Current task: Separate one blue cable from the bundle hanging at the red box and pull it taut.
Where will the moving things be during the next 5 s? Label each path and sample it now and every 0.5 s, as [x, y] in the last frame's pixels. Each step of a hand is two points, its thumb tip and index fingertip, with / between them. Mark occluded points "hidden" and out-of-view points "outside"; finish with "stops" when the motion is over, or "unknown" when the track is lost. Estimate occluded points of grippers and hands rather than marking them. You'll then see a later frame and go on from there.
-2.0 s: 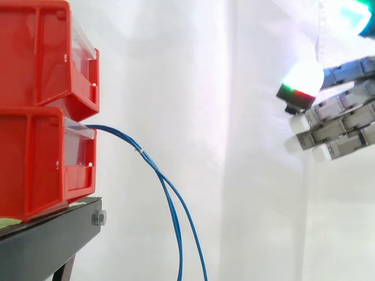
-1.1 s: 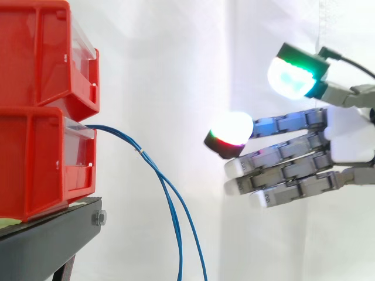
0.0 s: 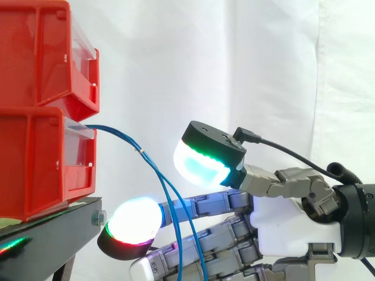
long blue cable: [161, 179] [162, 179] [163, 179] [165, 179] [166, 178] [175, 174] [186, 168] [187, 171] [205, 167] [208, 158] [210, 157]
blue cable with yellow tag: [168, 181] [168, 181] [168, 181] [169, 181] [171, 180] [186, 174] [197, 169] [194, 176] [215, 170] [215, 160] [217, 159]
short blue cable: [161, 179] [161, 179] [162, 179] [163, 179] [165, 178] [174, 173] [184, 168] [185, 169] [202, 164] [204, 155] [204, 153]
five-fingered robot hand: [194, 166]/[134, 221] [195, 166]/[139, 235] [193, 152]/[134, 223] [196, 140]/[136, 212] [192, 124]/[137, 189] [185, 122]/[143, 169] [184, 139]/[156, 166] [193, 146]/[166, 179] [201, 142]/[182, 172] [209, 136]/[186, 164] [210, 138]/[189, 163]

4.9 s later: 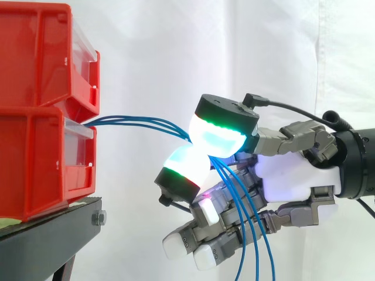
long blue cable: [210, 157] [210, 157] [210, 157] [210, 157] [209, 155] [210, 157] [211, 159] [213, 158] [214, 156] [216, 153] [237, 124]
blue cable with yellow tag: [217, 159] [217, 160] [217, 159] [219, 161] [215, 158] [219, 159] [218, 159] [221, 158] [224, 157] [226, 155] [246, 126]
short blue cable: [204, 153] [204, 152] [204, 151] [205, 154] [204, 151] [205, 152] [206, 154] [207, 153] [209, 152] [211, 149] [223, 116]
five-fingered robot hand: [212, 139]/[189, 163] [204, 132]/[189, 163] [204, 124]/[189, 164] [206, 135]/[189, 165] [208, 134]/[189, 164] [205, 133]/[189, 163] [213, 141]/[190, 162] [212, 140]/[192, 162] [209, 135]/[194, 162] [208, 130]/[197, 160] [224, 97]/[216, 129]

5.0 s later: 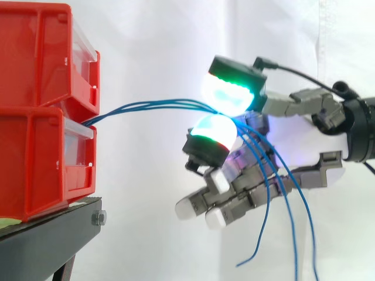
long blue cable: [237, 124] [250, 103] [250, 102] [248, 99] [250, 100] [248, 100] [249, 100] [248, 99] [246, 99] [246, 102] [249, 105]
blue cable with yellow tag: [246, 126] [264, 106] [255, 100] [258, 102] [255, 97] [250, 97] [256, 99] [259, 100] [251, 97] [251, 101] [266, 110]
short blue cable: [223, 116] [223, 91] [223, 91] [222, 87] [223, 88] [222, 88] [223, 89] stops
five-fingered robot hand: [224, 97]/[216, 129] [227, 76]/[222, 105] [229, 77]/[222, 105] [223, 65]/[221, 102] [226, 73]/[221, 102] [233, 76]/[221, 102] [228, 74]/[222, 104] [227, 74]/[223, 104] [229, 75]/[223, 105] [238, 83]/[224, 107] [242, 87]/[224, 108]

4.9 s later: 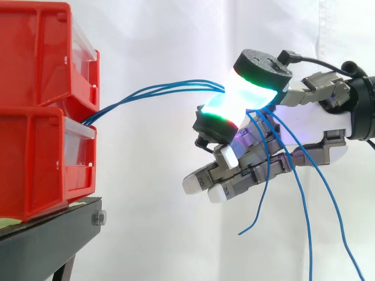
long blue cable: [249, 105] [247, 104] [245, 101] [246, 102] [246, 102] [244, 103] [242, 103] [243, 104] [245, 107] [240, 112] [234, 117]
blue cable with yellow tag: [267, 111] [262, 108] [258, 102] [204, 141] [161, 173] [158, 175] [154, 178] [150, 180] [145, 183] stops
short blue cable: [222, 91] [221, 91] [224, 93] [224, 91] [225, 90] [225, 92] [224, 94] [209, 122] [183, 168] [178, 176] [177, 175]
five-fingered robot hand: [246, 92]/[224, 108] [227, 69]/[224, 108] [229, 79]/[226, 108] [237, 81]/[226, 107] [243, 82]/[225, 107] [236, 82]/[224, 108] [230, 82]/[223, 110] [230, 79]/[221, 110] [233, 76]/[221, 110] [232, 86]/[221, 118] [229, 99]/[222, 127]

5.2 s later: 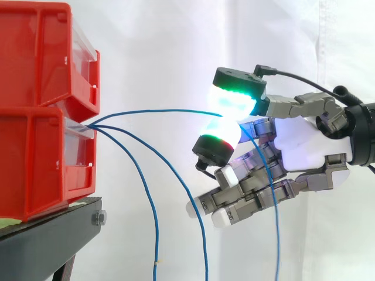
long blue cable: [231, 119] [226, 122] [224, 123] [223, 122] [225, 123] [229, 125] [233, 128] [236, 130] [238, 134] stops
five-fingered robot hand: [229, 104]/[222, 131] [224, 109]/[220, 136] [224, 110]/[220, 138] [226, 110]/[220, 138] [227, 110]/[222, 137] [228, 111]/[224, 139] [229, 114]/[226, 141] [230, 116]/[227, 144] [231, 118]/[228, 147] [231, 118]/[230, 149] [231, 118]/[232, 150]

